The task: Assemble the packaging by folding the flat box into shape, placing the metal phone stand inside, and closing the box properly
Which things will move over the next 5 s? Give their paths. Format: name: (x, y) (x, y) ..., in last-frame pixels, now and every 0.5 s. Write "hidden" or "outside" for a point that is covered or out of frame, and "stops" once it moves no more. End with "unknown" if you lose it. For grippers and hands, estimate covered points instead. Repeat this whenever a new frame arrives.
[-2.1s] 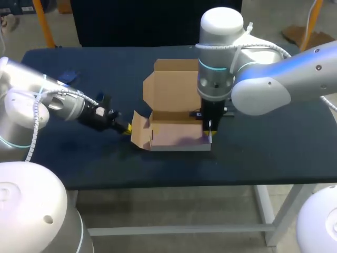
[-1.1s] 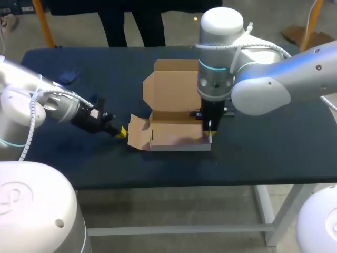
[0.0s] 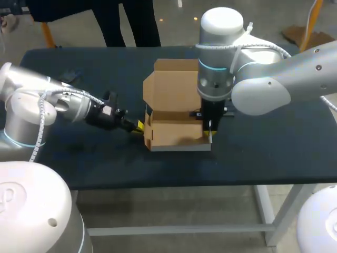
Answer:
robot's left gripper: (139, 128) (143, 128) (146, 127) (149, 126) (151, 127) stops

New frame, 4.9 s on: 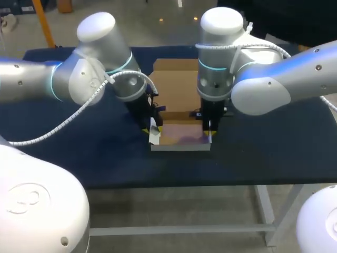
cardboard box: (180, 105) (180, 105) (180, 105) (180, 105) (180, 105) (180, 105) (179, 105) (178, 105) (175, 106) (173, 108) (170, 109)
robot's left gripper: (153, 128) (150, 125) (151, 129) (151, 130) (150, 130) (151, 130) (151, 130) (150, 130) (146, 132) (143, 133) (140, 133)
robot's right gripper: (211, 132) (211, 132) (211, 132) (212, 132) (211, 132) (211, 131) (212, 133) (223, 133) (224, 133) (236, 134) (244, 143)

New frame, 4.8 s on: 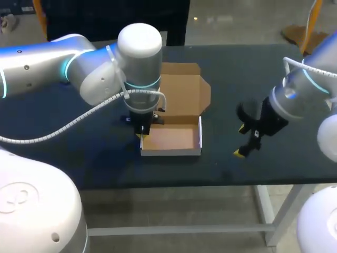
robot's left gripper: (142, 134) (139, 133) (140, 133) (142, 132) (144, 129) (134, 125) (112, 128) (97, 126) (91, 124) (85, 122) (83, 122)
robot's right gripper: (241, 141) (246, 145) (245, 145) (244, 145) (244, 145) (247, 141) (255, 132) (263, 126) (267, 124) (275, 121) (276, 120)

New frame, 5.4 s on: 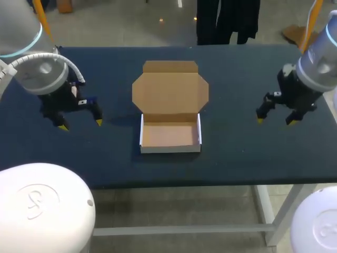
robot's left gripper: (82, 123) (78, 123) (73, 120) (70, 116) (64, 110) (64, 107) (65, 106) (61, 105) (56, 105) (56, 102) (57, 99)

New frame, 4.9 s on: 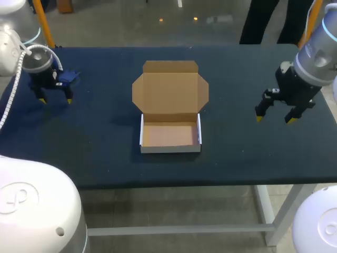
robot's left gripper: (57, 99) (57, 96) (55, 94) (54, 92) (55, 91) (55, 90) (56, 88) (57, 86) (59, 84) (60, 83) (62, 81)

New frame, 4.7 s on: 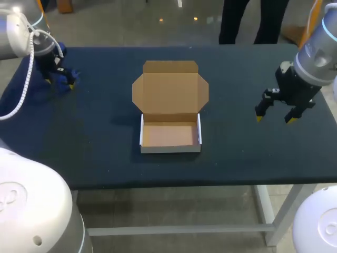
dark metal phone stand: (68, 77) (68, 77) (68, 77) (68, 77) (68, 77) (68, 77) (68, 77) (65, 75) (62, 74) (61, 77) (65, 84)
robot's left gripper: (61, 82) (62, 81) (63, 80) (65, 80) (65, 79) (65, 78) (66, 77) (65, 76) (61, 74) (60, 77) (64, 84)
robot's right gripper: (275, 118) (275, 118) (275, 118) (275, 118) (275, 118) (275, 118) (275, 118) (275, 118) (275, 118) (270, 113) (263, 121)

